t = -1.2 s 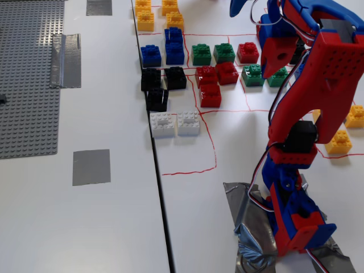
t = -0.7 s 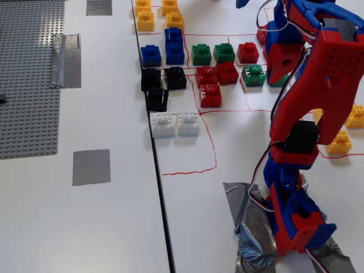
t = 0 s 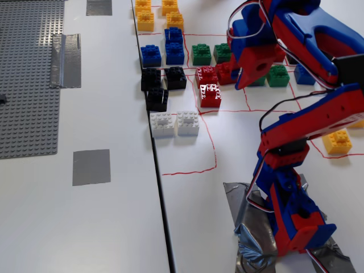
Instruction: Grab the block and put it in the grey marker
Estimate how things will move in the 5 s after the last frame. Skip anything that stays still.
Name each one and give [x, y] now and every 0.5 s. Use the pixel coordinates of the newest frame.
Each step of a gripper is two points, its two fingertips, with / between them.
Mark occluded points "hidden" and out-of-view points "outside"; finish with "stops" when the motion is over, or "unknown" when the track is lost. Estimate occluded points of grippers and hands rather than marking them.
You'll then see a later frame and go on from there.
white lego block: [188, 123] [188, 123] [188, 123] [188, 123] [188, 123] [190, 124] [199, 100] [169, 87] [118, 126] [98, 149] [96, 162]
white lego block: hidden [311, 22] [311, 22] [311, 22] [311, 22] [311, 22] hidden hidden hidden [232, 2] hidden
left gripper: [234, 81]/[237, 89] [212, 105]/[218, 118] [199, 116]/[203, 131] [193, 118]/[196, 137] [190, 118]/[192, 139] [190, 120]/[192, 136] [194, 94]/[204, 110] [156, 82]/[180, 96] [101, 129]/[133, 131] [82, 156]/[114, 152] [81, 169]/[111, 164]
right gripper: outside outside [307, 2]/[310, 7] [311, 4]/[319, 13] [308, 11]/[319, 19] [304, 16]/[318, 22] [307, 13]/[320, 19] [300, 10]/[314, 18] outside outside outside

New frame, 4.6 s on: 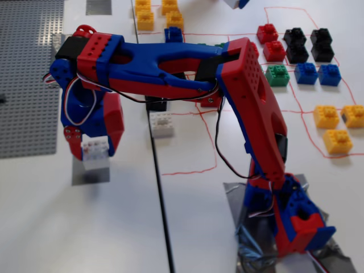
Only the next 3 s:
white lego block: [96, 152] [96, 165] [96, 168] stops
white lego block: [232, 2] hidden hidden hidden hidden [94, 5] [94, 5]
left gripper: [80, 159]/[111, 155] [81, 171]/[111, 167] [65, 172]/[110, 168] [95, 104]/[116, 105] [152, 44]/[157, 47] [225, 34]/[229, 38] [260, 44]/[263, 49]

